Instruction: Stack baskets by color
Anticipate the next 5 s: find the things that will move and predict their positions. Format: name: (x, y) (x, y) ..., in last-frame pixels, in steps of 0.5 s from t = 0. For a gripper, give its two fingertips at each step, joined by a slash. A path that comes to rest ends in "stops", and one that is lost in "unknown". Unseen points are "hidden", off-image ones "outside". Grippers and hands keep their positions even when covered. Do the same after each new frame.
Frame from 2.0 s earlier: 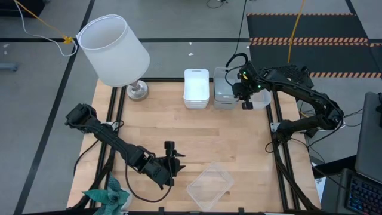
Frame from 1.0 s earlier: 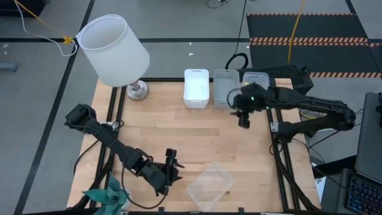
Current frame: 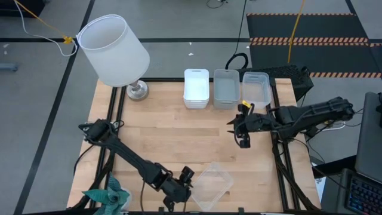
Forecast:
clear plastic basket: (210, 186) (211, 174) (213, 161) (207, 131) (201, 111) (198, 110) (198, 110) (200, 111) (211, 107) (235, 92) (250, 78)
robot's left gripper: (192, 187)/(187, 195) (190, 191)/(188, 193) (195, 178)/(195, 178) (195, 152)/(195, 152) (193, 129)/(193, 129) (191, 131)/(191, 131) (191, 131)/(191, 131) (192, 131)/(192, 132) (195, 131)/(194, 138) (184, 162)/(183, 169) (182, 168)/(182, 174)
robot's right gripper: (227, 131)/(227, 125) (227, 131)/(227, 125) (225, 130)/(225, 124) (225, 127)/(225, 120) (218, 130)/(219, 123) (207, 133)/(207, 127) (208, 129)/(208, 125) (209, 128)/(209, 128) (215, 127)/(215, 127) (241, 116)/(241, 116) (259, 99)/(259, 99)

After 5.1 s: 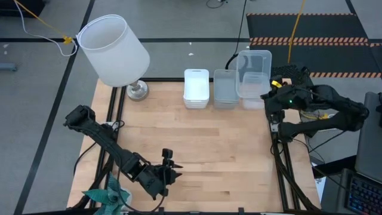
clear plastic basket: (253, 75) (254, 80) (256, 81) (258, 81) (258, 82) (258, 82) (258, 83) (258, 84) (256, 88) stops
robot's right gripper: (260, 97)/(260, 97) (263, 99)/(263, 99) (264, 100)/(264, 100) (265, 98)/(265, 98) (264, 99)/(264, 99) (266, 98)/(266, 98) (265, 98)/(265, 97) (265, 98)/(265, 98) (265, 98)/(265, 96) (264, 106)/(264, 104) (264, 107)/(264, 107)

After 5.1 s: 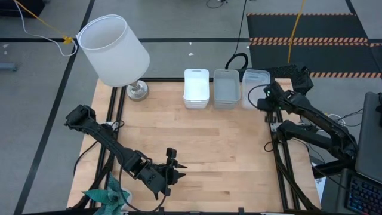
robot's left gripper: (187, 168)/(186, 174) (187, 168)/(186, 174) (188, 167)/(187, 173) (191, 148)/(191, 154) (189, 138)/(190, 144) (183, 137)/(184, 142) (174, 134)/(175, 140) (166, 132)/(167, 137) stops
robot's right gripper: (264, 104)/(264, 104) (264, 103)/(264, 103) (261, 102)/(261, 102) (243, 108)/(243, 108) (231, 128)/(231, 128) (232, 144)/(232, 144) (235, 143)/(235, 143) (238, 142)/(238, 142) (239, 140)/(239, 140) (239, 139)/(239, 139) (239, 135)/(239, 135)

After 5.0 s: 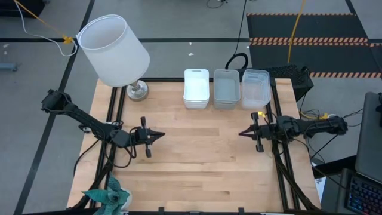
robot's left gripper: (165, 134)/(165, 135) (163, 136)/(163, 136) (156, 135)/(156, 135) (154, 137)/(154, 137) (152, 132)/(152, 132) (151, 130)/(151, 130) stops

